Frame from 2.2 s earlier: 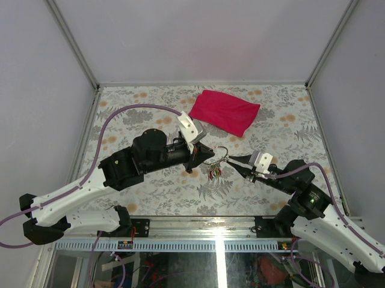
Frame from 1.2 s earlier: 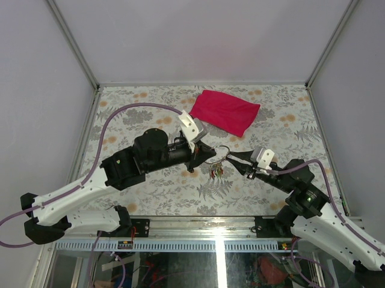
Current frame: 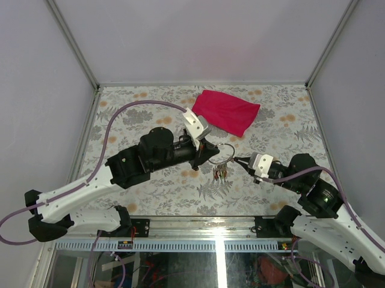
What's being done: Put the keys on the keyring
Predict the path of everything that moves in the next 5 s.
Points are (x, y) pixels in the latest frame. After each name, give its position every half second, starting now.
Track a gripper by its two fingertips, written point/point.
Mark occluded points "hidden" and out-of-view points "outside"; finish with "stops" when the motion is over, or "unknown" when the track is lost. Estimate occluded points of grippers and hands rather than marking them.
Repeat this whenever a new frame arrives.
large keyring with keys: (221, 160) (222, 157) (223, 153) (222, 149) (220, 150) (221, 149) (221, 150) (223, 153) stops
robot's left gripper: (218, 148)/(219, 149) (218, 146)/(219, 146) (219, 143)/(220, 143) (218, 139)/(219, 140) (221, 140)/(222, 141) (224, 142)/(225, 142) (225, 143)/(226, 144) (226, 145)/(226, 146) (225, 146)/(226, 147) stops
robot's right gripper: (234, 158)/(234, 158) (237, 153)/(237, 153) (239, 147)/(239, 147) (240, 143)/(240, 143) (234, 146)/(234, 146) (233, 144)/(234, 143) (231, 143)/(234, 139) (228, 145)/(233, 139) (231, 148)/(236, 140) (232, 150)/(237, 143) (231, 151)/(235, 144)

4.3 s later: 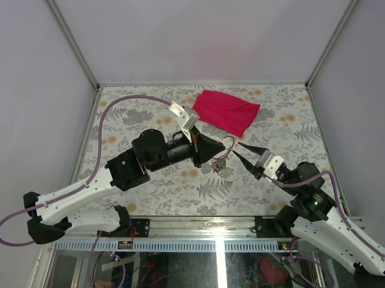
large keyring with keys: (223, 154) (223, 155) (223, 157) (223, 158) (223, 158) (223, 158) (225, 158) (226, 155) (225, 153) (227, 153) (235, 161)
robot's left gripper: (224, 145)/(225, 146) (226, 149)/(226, 150) (225, 149)/(225, 150) (224, 149)/(224, 150) (224, 149)/(224, 150) (224, 149)/(225, 150) (226, 148)/(226, 149) (226, 145)/(227, 146) (222, 143)/(223, 144) (222, 143)/(223, 144) (210, 139)/(217, 147)
robot's right gripper: (232, 150)/(237, 143) (232, 151)/(236, 143) (232, 154)/(236, 146) (231, 158)/(235, 150) (227, 156)/(231, 149) (229, 152)/(231, 149) (228, 151)/(231, 146) (231, 147)/(232, 147) (233, 147)/(233, 146) (236, 145)/(236, 144) (244, 146)/(244, 146)

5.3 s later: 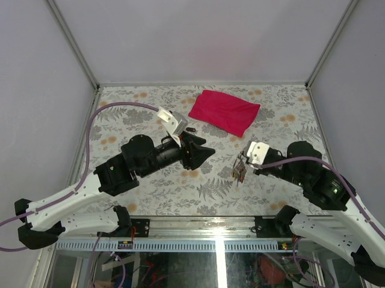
large keyring with keys: (240, 167) (238, 169) (235, 172) (231, 175) (233, 173) (234, 174) (235, 175) (235, 173) (233, 172) (228, 171) (227, 173)
robot's left gripper: (207, 141)/(215, 149) (213, 147)/(224, 158) (225, 153)/(235, 166) (233, 160)/(238, 166) (236, 163)/(236, 164) (235, 165)/(235, 166) (236, 165)/(236, 166) (233, 163)/(235, 167) (223, 150)/(231, 164) (224, 150)/(233, 168) (231, 154)/(237, 167)
robot's right gripper: (242, 153)/(242, 153) (240, 164)/(240, 164) (240, 169)/(240, 169) (238, 167)/(238, 167) (239, 167)/(239, 167) (244, 167)/(244, 167) (246, 163)/(246, 163) (245, 161)/(245, 161) (242, 158)/(242, 158) (237, 157)/(237, 157) (237, 159)/(237, 159)

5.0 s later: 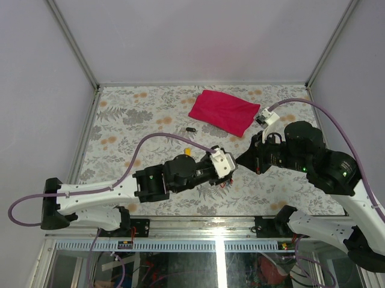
large keyring with keys: (227, 173) (227, 176) (225, 176) (224, 176) (223, 176) (228, 175) (224, 174) (221, 173) (219, 173) (220, 173) (214, 172)
robot's left gripper: (232, 155)/(237, 166) (237, 162)/(238, 163) (236, 163)/(237, 164) (235, 162)/(235, 163) (234, 162)/(234, 164) (230, 157)/(236, 168) (226, 160)/(231, 170) (227, 161)/(230, 167) (229, 164)/(230, 166) (228, 163)/(229, 166) (223, 162)/(224, 164)
robot's right gripper: (237, 159)/(237, 159) (237, 159)/(237, 159) (242, 159)/(246, 155) (237, 160)/(242, 155) (233, 161)/(235, 159) (236, 160)/(236, 160) (232, 161)/(232, 161) (229, 161)/(229, 161) (229, 162)/(230, 161) (236, 159)/(240, 155) (239, 154)/(246, 148)

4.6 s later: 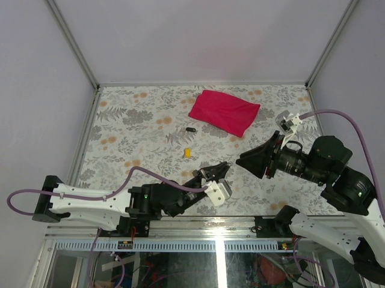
large keyring with keys: (220, 173) (212, 172) (190, 169) (174, 168) (170, 167) (172, 166) (172, 166) (172, 166) (174, 166) (181, 168) (190, 172)
yellow-tagged key: (187, 153) (187, 153) (187, 153) (187, 153) (187, 153) (187, 153) (187, 153) (188, 153) (191, 154) hidden (218, 156)
robot's left gripper: (228, 164)/(229, 166) (219, 163)/(221, 165) (195, 152)/(197, 154) (176, 150)/(178, 152) (174, 151)/(176, 152) (175, 151)/(177, 152) (176, 151)/(177, 153) (176, 151)/(178, 152) (178, 151)/(180, 153) (187, 153)/(188, 155) (203, 159)/(204, 161)
robot's right gripper: (236, 159)/(240, 154) (241, 151)/(249, 146) (214, 148)/(222, 146) (192, 148)/(198, 146) (190, 145)/(194, 142) (188, 148)/(192, 146) (188, 149)/(190, 147) (189, 150)/(189, 150) (199, 149)/(199, 149) (217, 155)/(217, 155) (222, 151)/(222, 151)

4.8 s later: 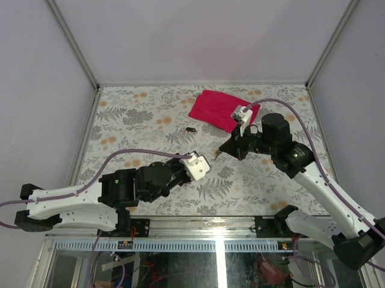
large keyring with keys: (188, 170) (193, 174) (198, 177) (199, 172) (200, 167) (197, 161) (194, 157) (199, 158) (203, 158) stops
yellow-tagged key: (217, 154) (219, 160) (221, 165) (223, 161) (225, 157) (223, 155) (220, 154) (222, 159) (224, 163) (223, 160) (226, 161)
robot's left gripper: (197, 157)/(198, 159) (210, 163)/(211, 166) (216, 169)/(216, 172) (216, 171)/(217, 173) (205, 153)/(206, 156) (200, 150)/(200, 151) (203, 149)/(203, 150) (212, 151)/(212, 152) (214, 151)/(214, 151) (216, 152)/(216, 152) (217, 153)/(217, 153)
robot's right gripper: (220, 148)/(220, 148) (225, 153)/(225, 153) (223, 160)/(223, 160) (222, 165)/(222, 165) (226, 151)/(226, 151) (225, 144)/(225, 144) (223, 145)/(223, 145) (225, 155)/(225, 155) (226, 158)/(226, 158) (224, 155)/(224, 155) (224, 153)/(224, 153)

